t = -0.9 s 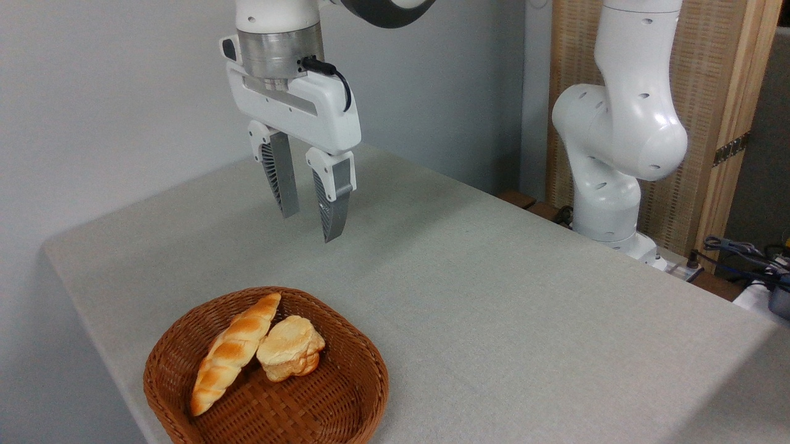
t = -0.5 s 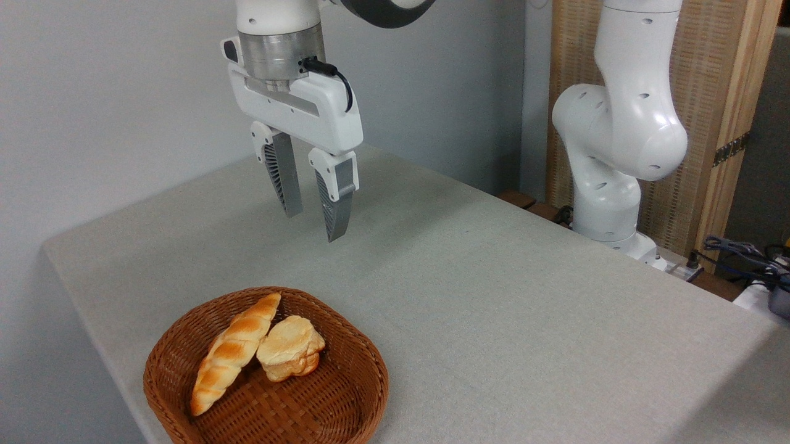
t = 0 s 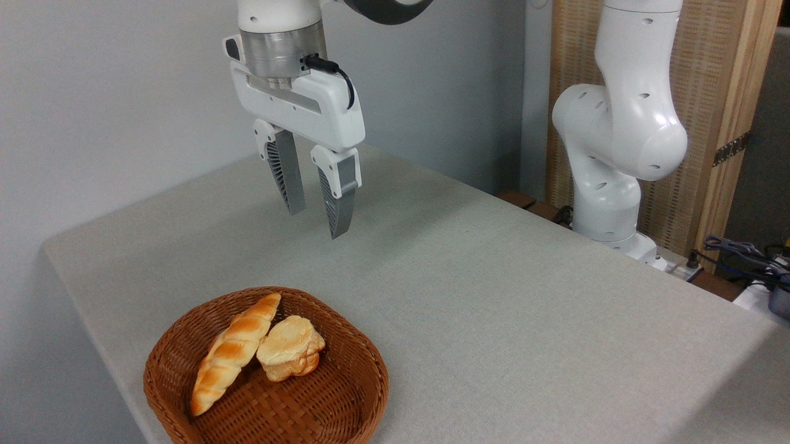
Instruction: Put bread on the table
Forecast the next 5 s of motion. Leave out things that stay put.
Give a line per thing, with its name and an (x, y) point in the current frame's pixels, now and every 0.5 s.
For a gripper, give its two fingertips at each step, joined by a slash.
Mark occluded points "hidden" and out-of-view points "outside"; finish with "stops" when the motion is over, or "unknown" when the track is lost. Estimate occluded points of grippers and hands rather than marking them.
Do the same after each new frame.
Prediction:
long croissant-shaped bread: (235, 352) (235, 352) (235, 352) (235, 352) (234, 352) (233, 352) (232, 353) (233, 358) (231, 354) (261, 315) (299, 267)
gripper: (294, 213)/(336, 238) (305, 211)/(347, 234) (263, 246)/(304, 274) (231, 293)/(271, 325) (219, 322)/(258, 356) (216, 336)/(255, 370) (213, 349)/(251, 383) (217, 355)/(243, 377) (213, 352)/(233, 370) (242, 312)/(261, 329) (280, 264)/(300, 279)

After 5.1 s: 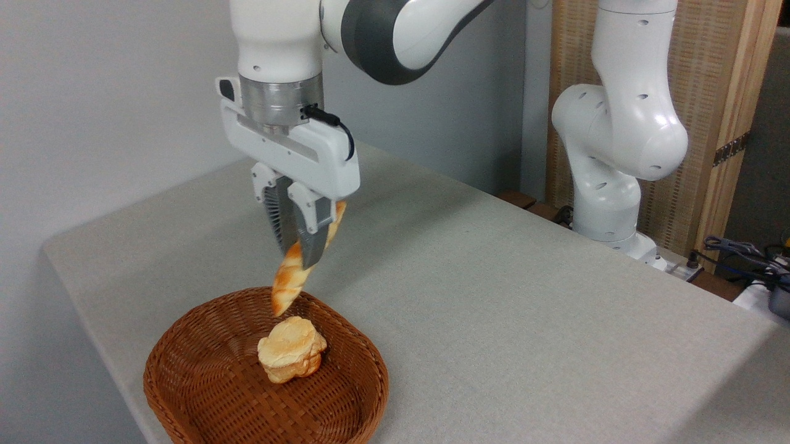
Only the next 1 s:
long croissant-shaped bread: (306, 258) (346, 236) (316, 250)
gripper: (288, 254)/(307, 269) (328, 237)/(347, 249) (318, 236)/(354, 259)

